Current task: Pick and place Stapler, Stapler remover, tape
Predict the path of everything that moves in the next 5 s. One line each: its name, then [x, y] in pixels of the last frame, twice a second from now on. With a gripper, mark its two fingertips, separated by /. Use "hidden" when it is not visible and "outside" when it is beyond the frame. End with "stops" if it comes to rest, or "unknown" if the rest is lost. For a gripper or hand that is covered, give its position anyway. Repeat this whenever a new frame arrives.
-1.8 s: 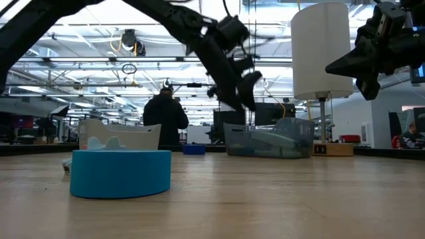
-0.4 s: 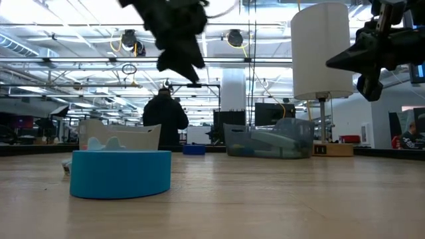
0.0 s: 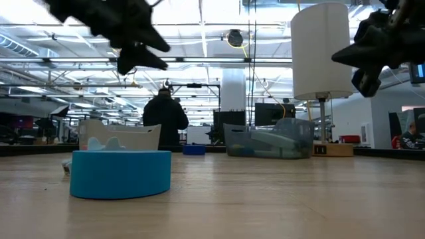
robot's left gripper: [168, 64]/[171, 50] [133, 63]/[132, 46] [129, 61]/[127, 44] [129, 62]/[127, 44] [129, 62]/[126, 45] [129, 62]/[126, 45] [128, 66]/[125, 49] [128, 66]/[125, 49] [128, 65]/[125, 48] [133, 48]/[130, 28] [137, 29]/[132, 7]
robot's right gripper: [333, 60]/[333, 60] [372, 48]/[372, 48] outside outside outside outside outside outside outside outside [319, 11]/[319, 16]

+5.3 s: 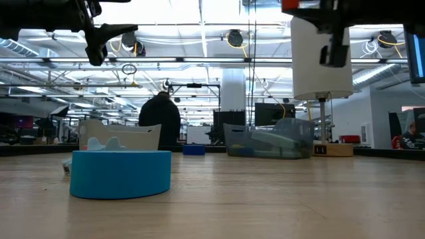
red tape roll: [290, 0] [249, 0] [243, 7] [228, 26] [201, 62] [174, 98] [130, 111] [115, 119] [114, 125] hidden hidden
robot's left gripper: [137, 22]/outside [165, 9]/outside [212, 7]/outside [243, 11]/outside [245, 1]/outside [192, 89]/[192, 88] [136, 115]/[137, 115] [120, 125]/[121, 125] [113, 146]/[114, 146] [111, 146]/[118, 147] [127, 113]/[135, 110]
robot's right gripper: [284, 4]/[284, 8] [245, 10]/[244, 14] [236, 27]/[236, 31] [235, 30]/[235, 33] [236, 25]/[236, 36] outside/[267, 27] outside/[269, 25] [263, 6]/[262, 31] stops

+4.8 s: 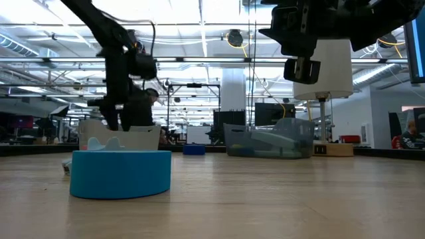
teal tape roll: [120, 174] [120, 174] [120, 174] [120, 174] [118, 173] [111, 172] [166, 96] [205, 17] [198, 20] [181, 43] [155, 72]
robot's left gripper: [115, 135]/[124, 135] [133, 70]/[135, 60] [136, 45]/[125, 30] [156, 83]/[139, 67] [152, 148]/[135, 143] [145, 175]/[128, 177] [179, 102]/[179, 101] [211, 14]/[211, 13] [224, 9]/[224, 8] [224, 14]/[225, 13] [152, 73]/[153, 73]
robot's right gripper: [263, 6]/[262, 31] [263, 6]/[262, 30] [264, 8]/[262, 32] [271, 9]/[269, 34] [280, 12]/[277, 38] [280, 12]/[276, 38] [280, 13]/[277, 39] outside outside outside/[234, 9] [237, 15]/[235, 41]

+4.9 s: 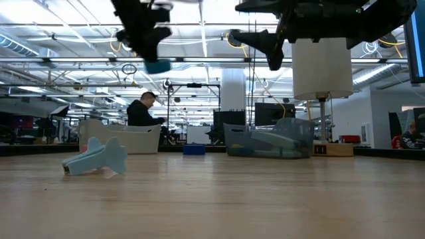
teal tape roll: [157, 66] [147, 93] [136, 120] hidden hidden hidden hidden hidden hidden hidden hidden
pink tape roll: [102, 157] [102, 157] [102, 157] [102, 157] [102, 157] [102, 157] [102, 157] [102, 157] [102, 157] [143, 111] [140, 98]
robot's left gripper: [159, 67]/[160, 67] [136, 103]/[137, 103] [130, 131]/[131, 131] [130, 137]/[135, 139] [133, 117]/[140, 117] [128, 94]/[125, 92] [117, 124]/[114, 123] [113, 140]/[108, 140] [107, 163]/[102, 166] [147, 119]/[147, 119] [138, 99]/[139, 100]
robot's right gripper: [236, 9]/[234, 35] [254, 24]/[248, 56] [254, 25]/[250, 57] [250, 29]/[248, 60] [250, 29]/[248, 61] stops

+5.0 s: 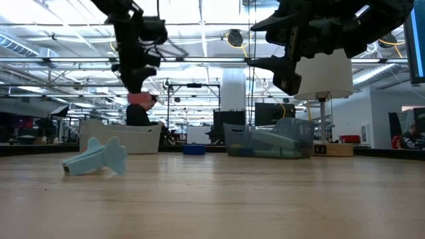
pink tape roll: [140, 98] [139, 111] [137, 124] hidden hidden hidden hidden hidden hidden hidden hidden
dark blue tape roll: [194, 150] [194, 150] [194, 150] [194, 150] [194, 150] [194, 150] [194, 150] [194, 150] [191, 150] [174, 140] [139, 101]
robot's left gripper: [138, 99]/[139, 100] [134, 124]/[136, 125] [131, 132]/[133, 133] [134, 131]/[139, 133] [150, 112]/[158, 113] [195, 101]/[201, 99] [197, 130]/[201, 130] [192, 146]/[196, 147] [192, 152]/[194, 153] [189, 137]/[190, 137] [175, 51]/[176, 51]

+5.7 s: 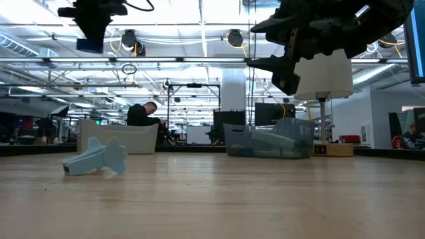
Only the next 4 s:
dark blue tape roll: [90, 46] [102, 92] [109, 119] hidden hidden hidden hidden hidden hidden
robot's left gripper: [99, 50]/[100, 50] [117, 95]/[118, 95] [112, 130]/[113, 130] [106, 134]/[111, 135] [115, 114]/[124, 113] [158, 66]/[163, 57] [185, 54]/[189, 41] [190, 53]/[193, 41] [190, 66]/[192, 52]
robot's right gripper: [252, 33]/[249, 64] [250, 35]/[247, 65] [250, 35]/[248, 65] [250, 35]/[248, 65] [250, 35]/[248, 65] [266, 45]/[270, 79] [254, 54]/[259, 85] [291, 59]/[302, 93] [345, 63]/[364, 90]

